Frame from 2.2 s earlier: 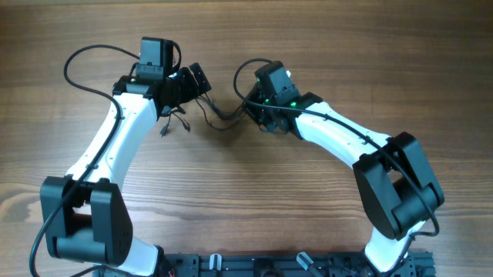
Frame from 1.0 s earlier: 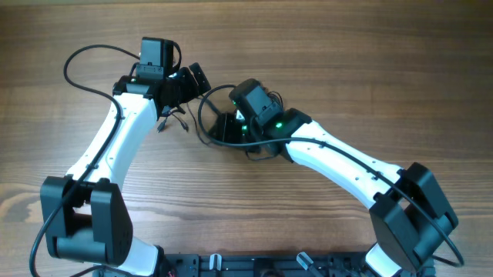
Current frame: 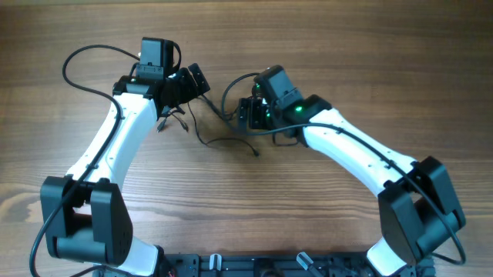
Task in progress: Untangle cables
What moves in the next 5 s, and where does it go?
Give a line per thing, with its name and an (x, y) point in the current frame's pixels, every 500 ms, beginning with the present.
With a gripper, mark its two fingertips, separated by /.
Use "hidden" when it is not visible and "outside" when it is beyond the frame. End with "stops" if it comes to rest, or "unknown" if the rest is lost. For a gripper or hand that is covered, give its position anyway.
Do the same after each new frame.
robot's left gripper: (172, 99)/(203, 82) (184, 80)/(213, 64) (209, 92)/(239, 77) (205, 107)/(237, 91) (203, 111)/(234, 96) (204, 109)/(235, 94) (203, 108)/(234, 93) (205, 108)/(233, 95) (197, 81)/(222, 68) (217, 102)/(239, 94) (223, 116)/(230, 115)
robot's right gripper: (240, 114)/(273, 115) (268, 98)/(283, 99) (280, 87)/(308, 95) (281, 85)/(307, 96) (281, 85)/(307, 96) (281, 85)/(307, 96) (281, 85)/(307, 96) (281, 85)/(307, 96) (281, 85)/(307, 96) (280, 72)/(305, 84) (277, 77)/(297, 81)

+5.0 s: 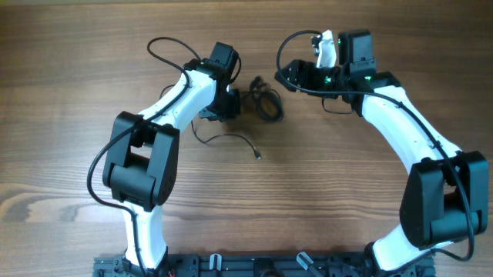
tangled black cables: (228, 111) (226, 109) (224, 108) (222, 106) stops
robot's left gripper: (223, 116)/(230, 115) (209, 110)/(217, 110) (205, 104)/(227, 101) (216, 101)/(221, 101) (217, 103)/(221, 102) stops
robot's right gripper: (277, 77)/(297, 81) (262, 67)/(283, 68) (243, 70)/(263, 68) (243, 85)/(263, 86) (234, 75)/(250, 77) (234, 62)/(252, 64) (239, 76)/(255, 80) (232, 77)/(248, 81) (239, 79)/(247, 81) (243, 80)/(244, 80) (241, 82)/(241, 82)

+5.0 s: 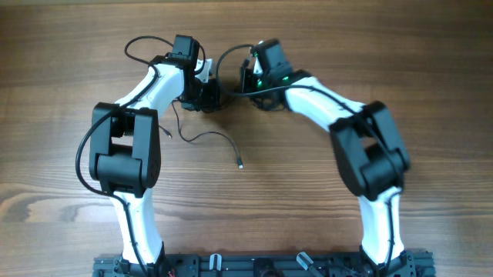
tangled black cables: (222, 103) (220, 92) (220, 92) (219, 91) (219, 91) (223, 92) (225, 90) (222, 88) (225, 95) (235, 97) (239, 90)
robot's left gripper: (218, 105)/(218, 105) (218, 104)/(218, 104) (197, 83)/(209, 78) (200, 69)/(221, 55) (238, 80)/(251, 68) (238, 88)/(238, 87) (242, 77)/(242, 77) (238, 63)/(238, 63) (236, 83)/(236, 83) (253, 76)/(253, 76) (253, 74)/(254, 77)
robot's right gripper: (241, 82)/(241, 82) (243, 53)/(243, 54) (251, 40)/(252, 40) (251, 42)/(251, 42) (251, 44)/(251, 44) (265, 30)/(265, 30) (270, 53)/(270, 53) (266, 86)/(270, 87) (286, 82)/(307, 83) (266, 80)/(277, 73) (256, 68)/(256, 68)

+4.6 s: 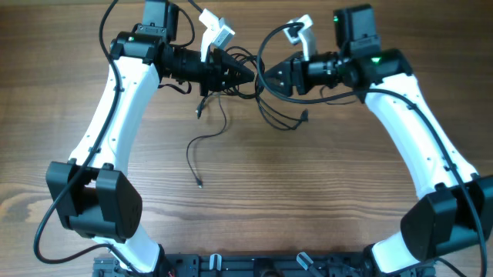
tangled black cables: (239, 95) (239, 89) (240, 84) (240, 81) (240, 82) (241, 85) (238, 91) (237, 93) (238, 91) (239, 94) (240, 101)
robot's left gripper: (253, 76)/(253, 76) (253, 72)/(254, 79) (249, 81)/(249, 81) (244, 68)/(244, 69) (242, 75)/(243, 76) (250, 80)/(250, 80) (245, 91)/(245, 91) (245, 93)/(245, 93) (249, 92)/(249, 92) (249, 95)/(249, 95) (260, 108)/(260, 108)
robot's right gripper: (258, 80)/(268, 73) (256, 63)/(256, 63) (255, 56)/(256, 56) (255, 74)/(266, 70) (263, 77)/(269, 71) (253, 85)/(256, 68) (244, 87)/(245, 73) (246, 76)/(248, 61) (243, 78)/(249, 51) (247, 84)/(255, 56) (254, 95)/(266, 73)

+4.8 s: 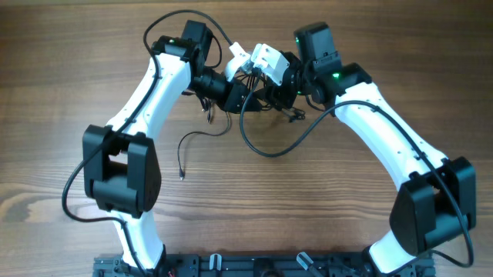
robot's left gripper: (261, 107)/(261, 107) (258, 111)/(258, 111) (257, 106)/(257, 106) (255, 108)/(255, 108) (245, 110)/(245, 110) (249, 89)/(249, 90) (257, 107)/(257, 107) stops
robot's right gripper: (254, 94)/(264, 70) (254, 100)/(265, 79) (250, 91)/(260, 73) (252, 94)/(262, 79) (257, 93)/(268, 79) (264, 81)/(275, 63) (266, 80)/(277, 68) (263, 87)/(270, 80) (258, 82)/(267, 74) stops

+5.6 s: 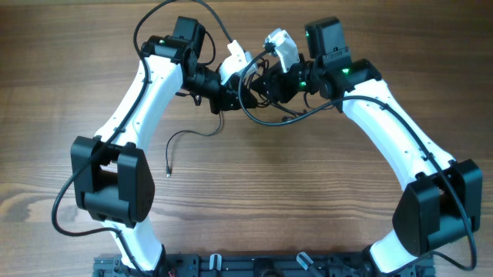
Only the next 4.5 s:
tangled black cables: (246, 98) (247, 96) (248, 95) (247, 87) (245, 83) (240, 82) (241, 77) (246, 79) (246, 69) (253, 61)
robot's left gripper: (256, 103)/(256, 103) (253, 99)/(253, 99) (256, 100)/(256, 100) (256, 91)/(256, 91) (251, 77)/(251, 77) (246, 75)/(246, 75) (247, 73)/(247, 73) (251, 78)/(251, 78) (247, 72)/(247, 72) (245, 68)/(245, 68)
robot's right gripper: (252, 85)/(264, 76) (258, 86)/(268, 79) (260, 77)/(263, 75) (261, 74)/(261, 74) (262, 75)/(263, 75) (263, 90)/(265, 88) (258, 73)/(269, 60) (257, 55)/(272, 33) (275, 30)/(276, 29) (338, 22)/(339, 22)

